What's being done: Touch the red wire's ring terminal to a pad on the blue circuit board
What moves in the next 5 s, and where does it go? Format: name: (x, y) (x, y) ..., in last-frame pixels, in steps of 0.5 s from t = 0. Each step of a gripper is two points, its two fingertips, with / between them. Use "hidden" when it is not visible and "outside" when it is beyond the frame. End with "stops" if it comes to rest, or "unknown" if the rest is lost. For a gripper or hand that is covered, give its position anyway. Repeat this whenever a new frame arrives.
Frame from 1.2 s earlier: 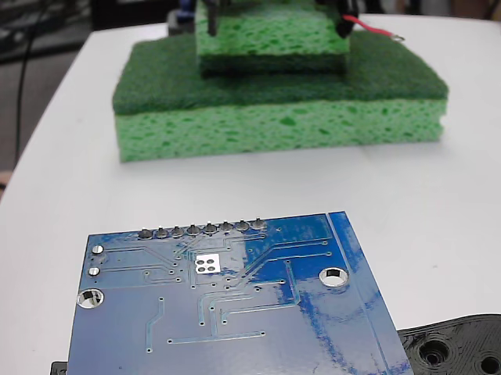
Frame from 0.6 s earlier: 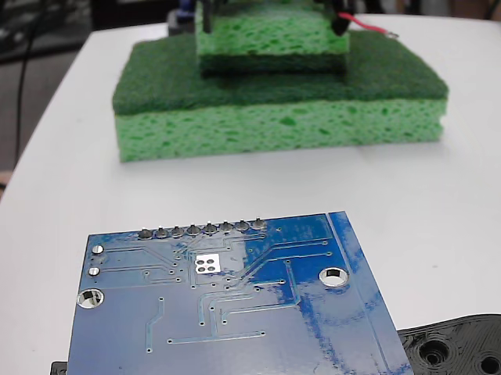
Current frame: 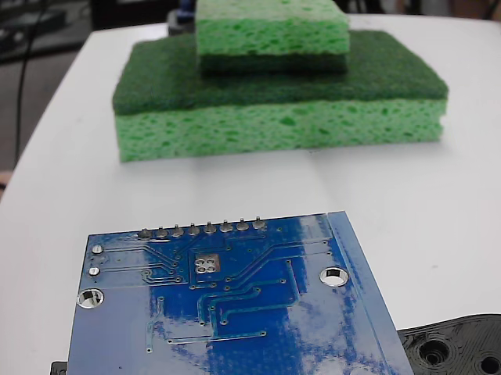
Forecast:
red wire with ring terminal: hidden (250, 4) (212, 109) (190, 200) (189, 206) (192, 214) (196, 211) (198, 179) hidden hidden hidden
black gripper: outside outside (11, 101)/(211, 77) (14, 156)/(200, 141) (18, 160)/(201, 148) (24, 166)/(204, 155) (26, 164)/(206, 153) (22, 141)/(208, 129) outside outside (208, 18)/(341, 19)

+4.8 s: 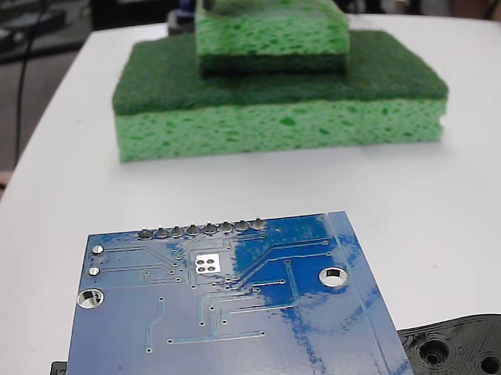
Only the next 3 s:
black gripper: (207, 9)/(341, 9) (209, 31)/(341, 34) (208, 31)/(339, 35) (207, 31)/(338, 35) stops

